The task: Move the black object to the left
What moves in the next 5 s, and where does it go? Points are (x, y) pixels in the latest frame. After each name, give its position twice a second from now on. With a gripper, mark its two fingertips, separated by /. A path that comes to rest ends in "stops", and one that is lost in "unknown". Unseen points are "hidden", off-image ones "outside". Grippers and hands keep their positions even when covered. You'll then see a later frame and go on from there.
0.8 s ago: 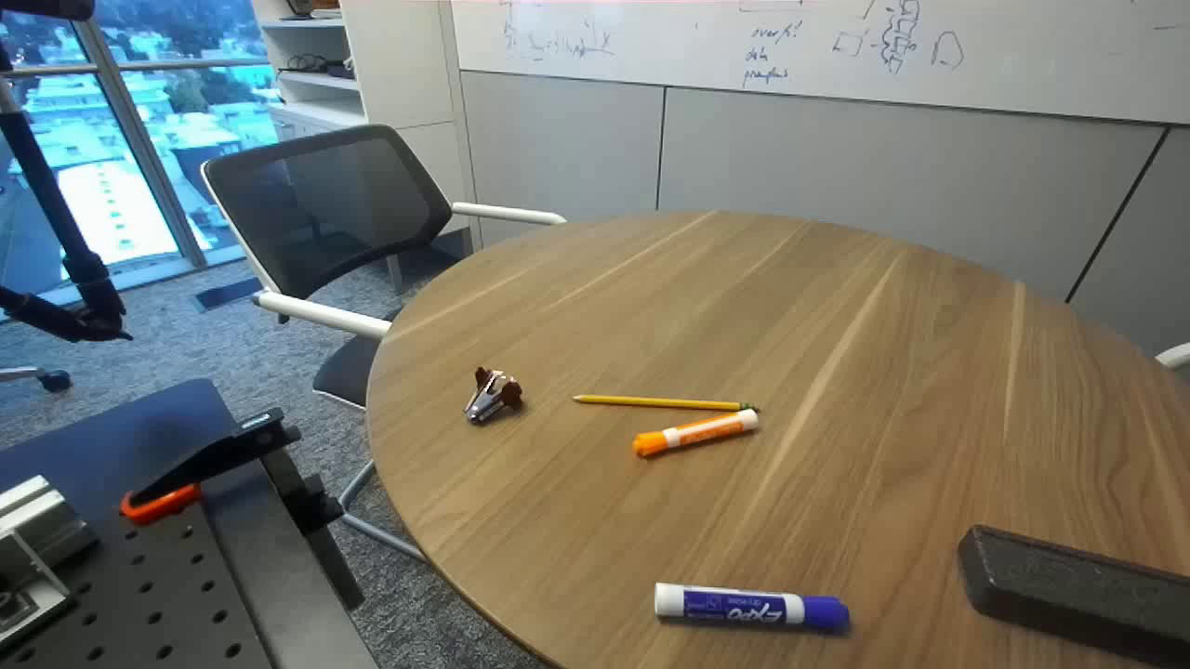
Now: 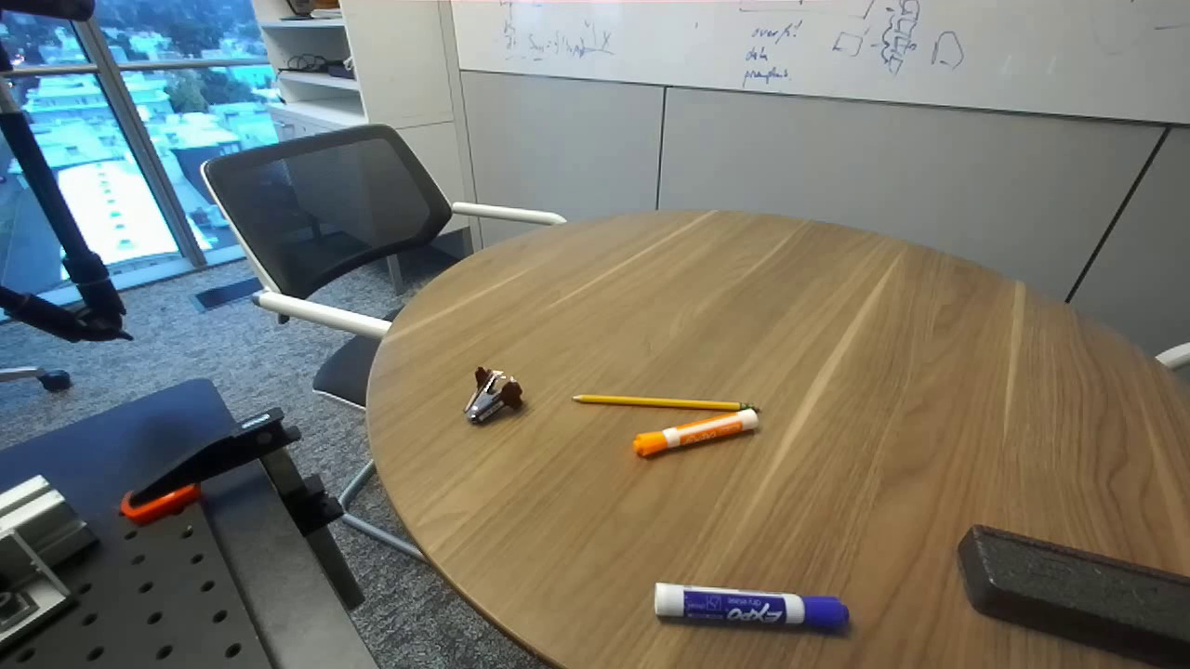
black and metal staple remover: (493, 396) (493, 396) (493, 396) (493, 396) (493, 396) (493, 396) (495, 397) (470, 354) (457, 316) (470, 308) (484, 300)
black robot gripper: outside outside outside (371, 220)/(429, 239) (420, 305)/(473, 316) (465, 380)/(512, 389) (487, 398)/(518, 411) (471, 355)/(489, 362) (459, 316)/(474, 323) (471, 310)/(486, 315) (484, 304)/(497, 308)

